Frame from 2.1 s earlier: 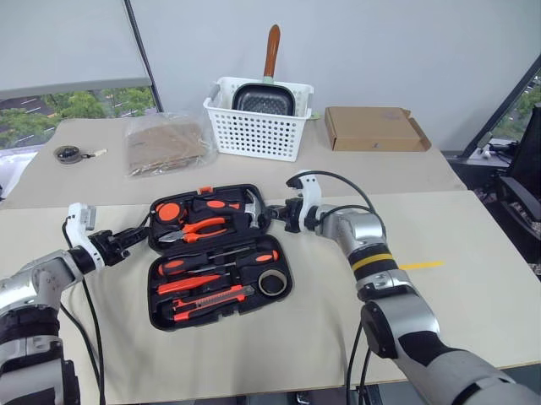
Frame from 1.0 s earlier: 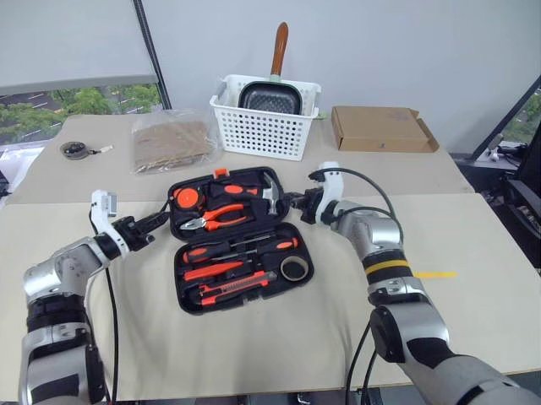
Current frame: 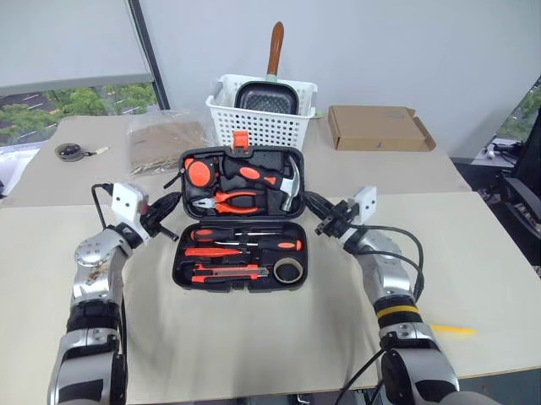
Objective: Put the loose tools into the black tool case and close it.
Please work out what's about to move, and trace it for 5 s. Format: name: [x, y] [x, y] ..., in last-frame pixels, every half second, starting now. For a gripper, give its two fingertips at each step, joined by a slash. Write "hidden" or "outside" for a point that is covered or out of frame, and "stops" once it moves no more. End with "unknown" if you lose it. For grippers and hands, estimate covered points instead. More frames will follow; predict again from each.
black tool case: [242, 220] [242, 225] [240, 240] [242, 250] [240, 254] [237, 244] [234, 234] [234, 225] stops
left gripper: [178, 192]/[180, 197] [165, 202]/[167, 204] [160, 206]/[187, 224] [134, 202]/[162, 217] [111, 174]/[141, 183] [149, 182]/[176, 197] [188, 189]/[210, 211] [216, 195]/[236, 219] [216, 193]/[239, 216] [217, 191]/[241, 212] [213, 191]/[239, 210]
right gripper: [304, 192]/[303, 196] [307, 206]/[303, 209] [309, 219]/[305, 224] [311, 256]/[309, 276] [300, 282]/[297, 310] [292, 267]/[285, 288] [285, 251]/[272, 265] [279, 236]/[264, 245] [273, 237]/[258, 247] [267, 238]/[251, 249] [261, 240]/[247, 251]

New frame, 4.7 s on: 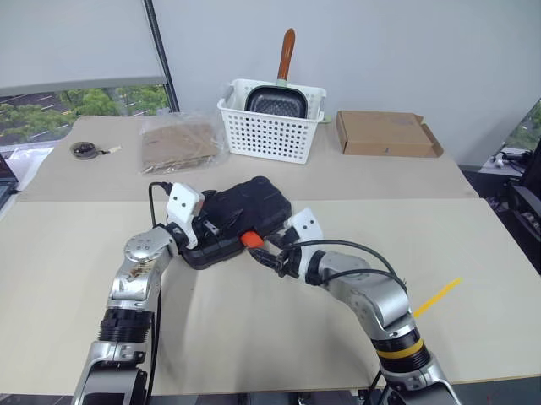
left gripper: [217, 191]/[243, 210] [211, 191]/[237, 210] [209, 193]/[236, 211] [209, 192]/[237, 210] [207, 192]/[235, 210] [205, 193]/[233, 210] [205, 193]/[233, 210] [207, 193]/[234, 211] [213, 193]/[237, 214] stops
right gripper: [265, 238]/[249, 250] [259, 241]/[246, 251] [257, 242]/[241, 253] [265, 241]/[243, 258] [258, 242]/[248, 251] [249, 236]/[245, 239] [246, 233]/[243, 237] [251, 245]/[248, 249] [248, 243]/[246, 246] [250, 241]/[247, 244] [237, 215]/[234, 218]

